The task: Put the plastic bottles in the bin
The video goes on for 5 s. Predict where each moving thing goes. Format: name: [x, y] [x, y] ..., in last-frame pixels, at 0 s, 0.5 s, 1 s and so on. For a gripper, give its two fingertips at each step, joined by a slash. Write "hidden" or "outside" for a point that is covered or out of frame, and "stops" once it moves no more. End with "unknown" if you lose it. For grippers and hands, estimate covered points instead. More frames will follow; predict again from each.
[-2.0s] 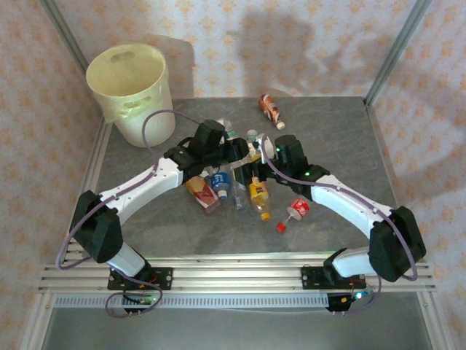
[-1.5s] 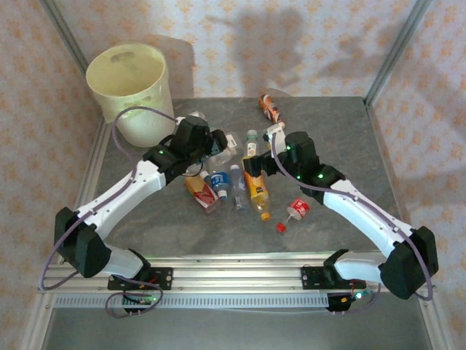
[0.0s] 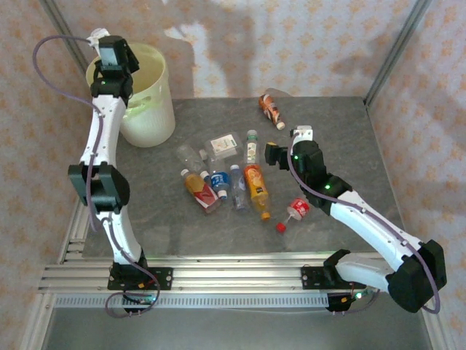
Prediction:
brown coffee bottle: [271, 111] [271, 111] [271, 111] [271, 111] [271, 111] [271, 111] [271, 111] [271, 111] [270, 111] [275, 118] [277, 128]
robot's left gripper: [106, 62]/[122, 53] [118, 72]/[133, 66] [129, 75]/[146, 67] [135, 76]/[152, 64] [131, 57]/[154, 45] [144, 90]/[167, 80] [140, 128]/[163, 117] [137, 135]/[160, 123] [139, 141]/[162, 128] [143, 142]/[163, 127] [154, 144]/[173, 128]
robot's right gripper: [272, 144]/[300, 143] [270, 147]/[298, 146] [268, 146]/[296, 144] [275, 143]/[302, 145] [279, 143]/[305, 147] [283, 135]/[307, 132] [275, 124]/[292, 120] [273, 129]/[285, 124] [273, 126]/[281, 123] [279, 133]/[285, 131] [284, 140]/[291, 139]

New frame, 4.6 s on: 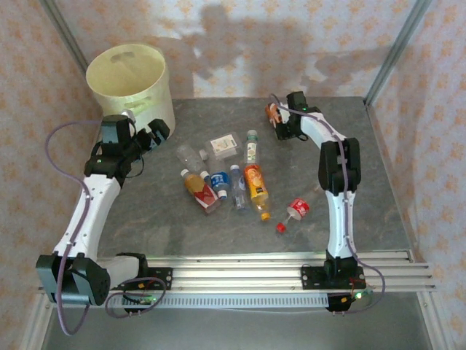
brown coffee bottle: [276, 120] [277, 130] [270, 138] [250, 142] [239, 143] [237, 141] [234, 141] [203, 129] [170, 104] [142, 72] [127, 56]
robot's left gripper: [144, 142]/[164, 127] [159, 144]/[178, 129] [196, 145]/[217, 135] [227, 143]/[245, 135] [238, 136]/[250, 132] [238, 137]/[248, 133] [232, 137]/[243, 133] [203, 131]/[215, 127] [154, 97]/[168, 90] [116, 52]/[131, 42] [106, 57]/[117, 44]
robot's right gripper: [280, 134]/[286, 133] [284, 143]/[291, 143] [265, 162]/[270, 162] [254, 165]/[259, 164] [241, 165]/[245, 163] [239, 164]/[244, 163] [241, 159]/[259, 156] [261, 142]/[285, 144] [280, 139]/[305, 146] stops

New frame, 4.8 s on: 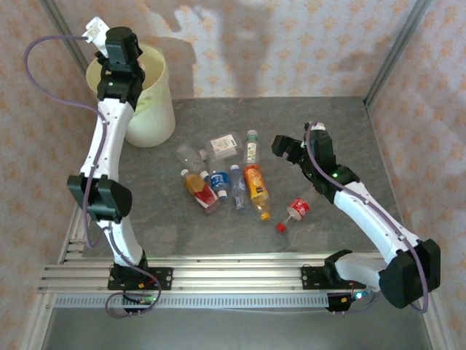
orange juice bottle: [257, 190] [257, 190] [257, 190] [257, 190] [257, 190] [257, 190] [259, 189] [262, 187] [254, 178] [243, 168] [234, 160]
robot's left gripper: [104, 47]/[116, 35] [112, 77]/[123, 64] [106, 85]/[120, 64] [113, 84]/[129, 61] [130, 75]/[148, 52] [160, 81]/[177, 64] [177, 115]/[196, 104] [178, 131]/[197, 120] [189, 133]/[208, 124] [224, 154]/[242, 150] [224, 151]/[241, 146]
robot's right gripper: [279, 139]/[304, 146] [280, 141]/[305, 148] [280, 142]/[305, 148] [277, 151]/[301, 156] [273, 166]/[297, 171] [258, 188]/[278, 189] [250, 198]/[269, 196] [256, 194]/[269, 193] [252, 178]/[264, 177] [240, 173]/[250, 170] [226, 169]/[237, 164]

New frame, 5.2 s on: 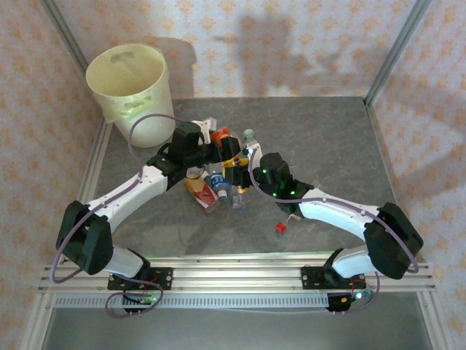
orange juice bottle: [230, 158] [230, 157] [221, 155] [192, 132] [166, 100] [145, 62] [132, 53] [140, 66] [140, 78] [140, 85] [140, 85]
robot's left gripper: [226, 149]/[240, 145] [227, 148]/[237, 145] [216, 145]/[228, 142] [187, 127]/[203, 125] [145, 87]/[164, 83] [126, 44]/[145, 38] [107, 39]/[125, 31] [124, 58]/[141, 54] [130, 63]/[152, 59] [129, 65]/[153, 58] [137, 70]/[165, 61]
robot's right gripper: [225, 167]/[235, 162] [220, 166]/[237, 159] [225, 161]/[247, 152] [248, 148]/[275, 147] [257, 146]/[284, 149] [271, 141]/[297, 150] [272, 143]/[299, 152] [271, 147]/[297, 154] [267, 150]/[294, 155] stops

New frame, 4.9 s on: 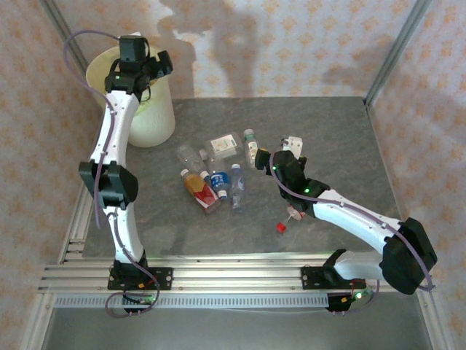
red and gold labelled bottle: [201, 191] [201, 191] [201, 191] [199, 192] [196, 192] [194, 192] [191, 190] [187, 169] [175, 137] [143, 105] [111, 72]
robot's left gripper: [136, 69]/[162, 60] [156, 135]/[181, 120] [175, 194]/[198, 180] [189, 198]/[212, 188] [186, 200]/[208, 189] [185, 203]/[205, 193] [188, 197]/[203, 189] [182, 174]/[199, 167] [168, 147]/[186, 140] [134, 86]/[154, 78] [98, 60]/[118, 52]
robot's right gripper: [264, 150]/[291, 155] [265, 150]/[292, 156] [266, 149]/[292, 156] [267, 151]/[293, 157] [266, 151]/[293, 158] [266, 152]/[292, 158] [265, 152]/[291, 158] [254, 153]/[280, 154] [237, 162]/[259, 154] [234, 161]/[256, 152] [234, 160]/[257, 150]

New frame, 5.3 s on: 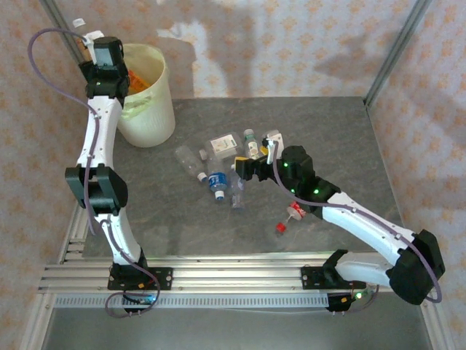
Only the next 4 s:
red and gold labelled bottle: [92, 52] [96, 66] hidden hidden hidden hidden hidden hidden hidden
slim bluish clear bottle: [237, 187] [237, 187] [237, 187] [237, 187] [237, 187] [237, 186] [236, 175] [223, 163] [210, 155]
robot's left gripper: [87, 66]/[108, 59] [86, 77]/[109, 68] [94, 80]/[119, 66] [114, 79]/[138, 62] [126, 107]/[146, 86] [126, 112]/[146, 91] [141, 113]/[164, 95] [178, 138]/[199, 125] [198, 153]/[217, 145]
robot's right gripper: [237, 158]/[260, 148] [238, 158]/[261, 148] [242, 155]/[266, 148] [238, 178]/[263, 173] [229, 205]/[252, 197] [234, 204]/[248, 201] [238, 194]/[249, 192] [228, 181]/[238, 178] [212, 174]/[221, 169]

